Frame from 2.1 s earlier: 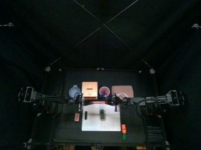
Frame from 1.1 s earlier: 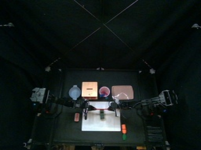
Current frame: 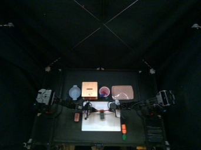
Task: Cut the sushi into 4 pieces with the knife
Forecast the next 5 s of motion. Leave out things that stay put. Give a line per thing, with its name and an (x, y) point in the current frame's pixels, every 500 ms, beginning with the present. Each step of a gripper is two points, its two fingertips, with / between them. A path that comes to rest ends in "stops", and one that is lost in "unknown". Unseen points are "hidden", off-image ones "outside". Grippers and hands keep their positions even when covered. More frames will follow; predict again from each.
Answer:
sushi piece with green centre: (102, 111) (102, 110) (102, 108) (101, 106) stops

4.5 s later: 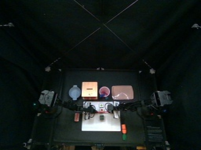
red knife: (103, 112) (103, 114) (103, 115) (103, 117) (103, 118) stops
left gripper: (98, 111)/(98, 113) (98, 113)/(98, 114) (98, 115)/(98, 116) (98, 116)/(98, 117) (98, 117)/(97, 118) (98, 118)/(97, 119) stops
right gripper: (108, 111)/(108, 112) (108, 113)/(108, 114) (108, 115)/(108, 116) (108, 116)/(108, 117) (108, 117)/(108, 118) stops

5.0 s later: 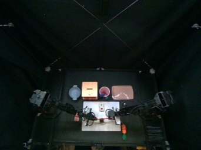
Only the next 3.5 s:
dark green sushi piece: (101, 119) (101, 120) (101, 120) (101, 120) (101, 120) (102, 118) (102, 116) (101, 114)

